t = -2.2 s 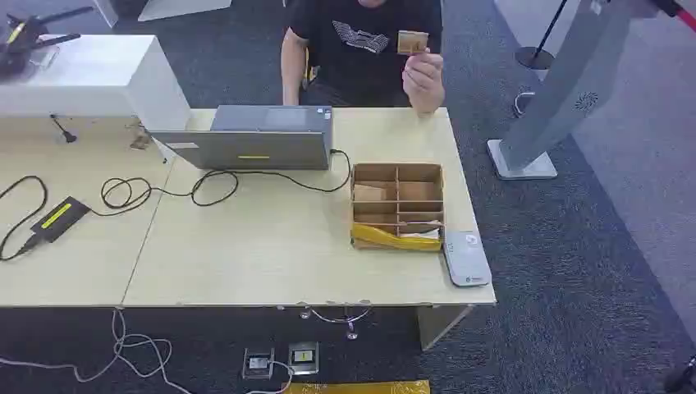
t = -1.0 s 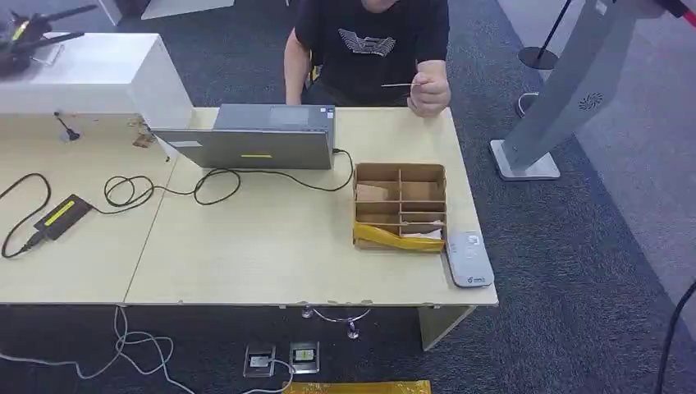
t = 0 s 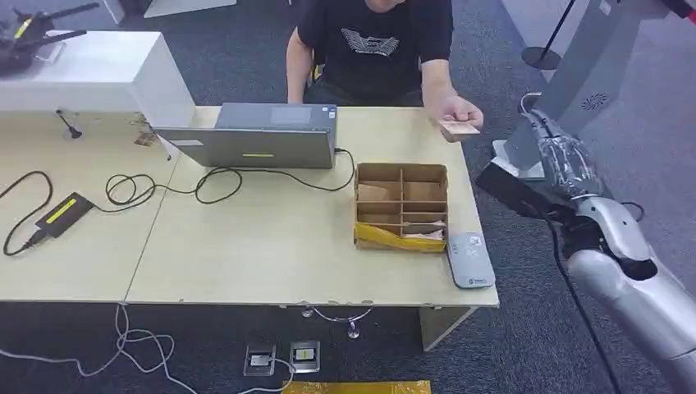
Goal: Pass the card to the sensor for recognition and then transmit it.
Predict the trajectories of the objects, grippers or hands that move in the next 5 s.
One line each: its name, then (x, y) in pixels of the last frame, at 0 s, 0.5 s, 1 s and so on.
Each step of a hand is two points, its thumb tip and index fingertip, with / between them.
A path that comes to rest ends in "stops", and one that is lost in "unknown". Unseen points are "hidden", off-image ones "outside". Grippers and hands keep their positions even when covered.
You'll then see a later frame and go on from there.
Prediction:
gold printed card: (459, 127) (462, 163) hidden hidden hidden hidden hidden (465, 177) (470, 180) (482, 183) (495, 186)
robot hand: (513, 176)/(522, 112) (444, 205)/(445, 141) (433, 216)/(433, 150) (447, 202)/(439, 151) (454, 177)/(452, 141) (461, 161)/(465, 134) (463, 175)/(468, 133) (458, 197)/(465, 134) (465, 195)/(475, 134) (474, 193)/(492, 138) (487, 195)/(497, 170)
human hand on the right: (461, 118)/(471, 126) (457, 155)/(470, 160) (463, 167)/(478, 169) (478, 162)/(495, 162) (480, 160)/(498, 159) (478, 157)/(498, 155) (468, 159)/(486, 158) (462, 167)/(473, 167) (470, 170)/(480, 168) (483, 173)/(493, 171) (490, 178)/(498, 173)

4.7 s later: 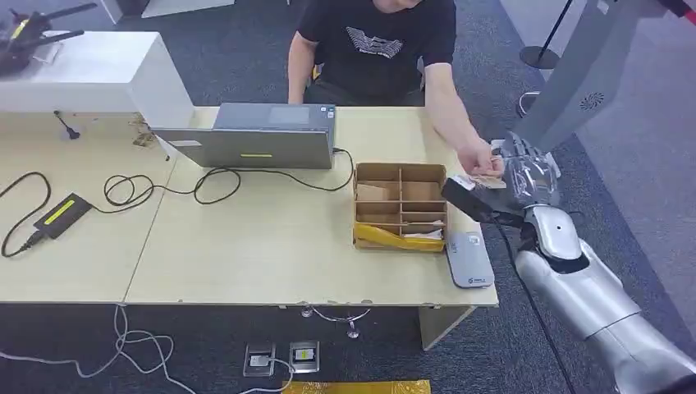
gold printed card: (487, 182) (499, 189) (505, 201) (507, 212) (503, 220) (500, 227) (497, 234) (502, 234) (509, 222) (509, 170) (496, 159)
robot hand: (478, 190)/(495, 149) (491, 199)/(499, 179) (497, 211)/(504, 192) (500, 222)/(505, 203) (498, 229)/(502, 210) (495, 235)/(500, 216) (493, 242)/(497, 222) (497, 241)/(503, 223) (504, 229)/(509, 210) (504, 180)/(507, 157) (493, 171)/(494, 145)
human hand on the right: (487, 173)/(499, 171) (475, 165)/(480, 160) (398, 91)/(396, 87) (339, 55)/(333, 56) (321, 70)/(316, 77) (324, 76)/(319, 85) (327, 83)/(322, 93) (326, 82)/(320, 92) (325, 78)/(319, 87) (337, 77)/(332, 83) (404, 113)/(394, 113)

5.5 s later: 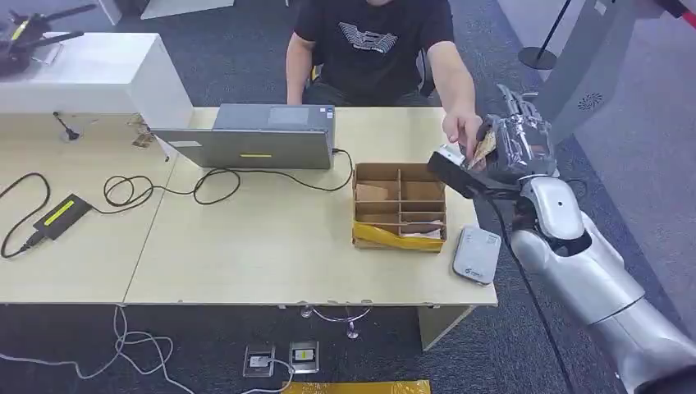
gold printed card: (483, 148) (445, 137) (407, 125) (382, 131) (378, 137) stops
robot hand: (482, 162)/(481, 134) (470, 174)/(477, 129) (459, 185)/(473, 125) (463, 208)/(477, 144) (452, 240)/(459, 174) (435, 254)/(442, 185) (425, 259)/(425, 191) (417, 257)/(417, 192) (412, 249)/(411, 185) (414, 247)/(414, 185) (415, 248)/(417, 187)
human hand on the right: (471, 149)/(456, 143) (437, 134)/(427, 133) (403, 118)/(399, 123) (380, 127)/(380, 135) (376, 133)/(376, 142) stops

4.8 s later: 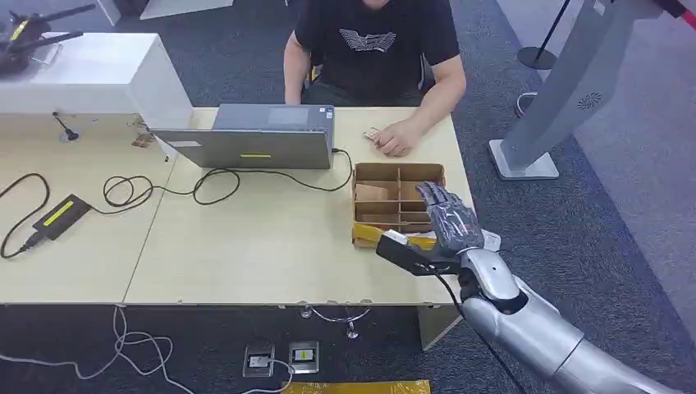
thin white card: (421, 226) (421, 226) (421, 226) (421, 226) (420, 227) (420, 227) (421, 224) (420, 209) (423, 160) (427, 141) (425, 134)
robot hand: (415, 247)/(418, 186) (414, 249)/(414, 190) (412, 251)/(412, 192) (414, 249)/(418, 190) (420, 242)/(424, 199) (425, 234)/(428, 217) (426, 230)/(429, 215) (430, 213)/(431, 195) (438, 158)/(433, 142) (442, 139)/(437, 124) (437, 138)/(435, 117)
human hand on the right: (375, 134)/(375, 143) (375, 134)/(375, 143) (375, 134)/(375, 143) (375, 134)/(375, 143) (375, 134)/(375, 143) (375, 134)/(375, 143) (375, 134)/(375, 143) (375, 133)/(375, 142) (381, 124)/(382, 134) (402, 105)/(409, 120) (407, 116)/(416, 133)

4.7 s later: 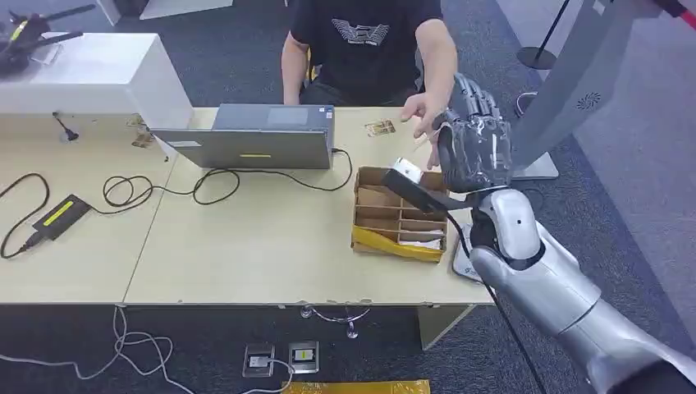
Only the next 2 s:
thin white card: (425, 141) (425, 128) (419, 128) (410, 134) (403, 139)
robot hand: (440, 138)/(435, 123) (433, 137)/(436, 112) (471, 147)/(481, 120) (532, 163)/(548, 137) (576, 174)/(597, 150)
human hand on the right: (402, 118)/(415, 135) (411, 115)/(417, 131) (414, 119)/(417, 133) (414, 127)/(417, 138) (413, 133)/(416, 141)

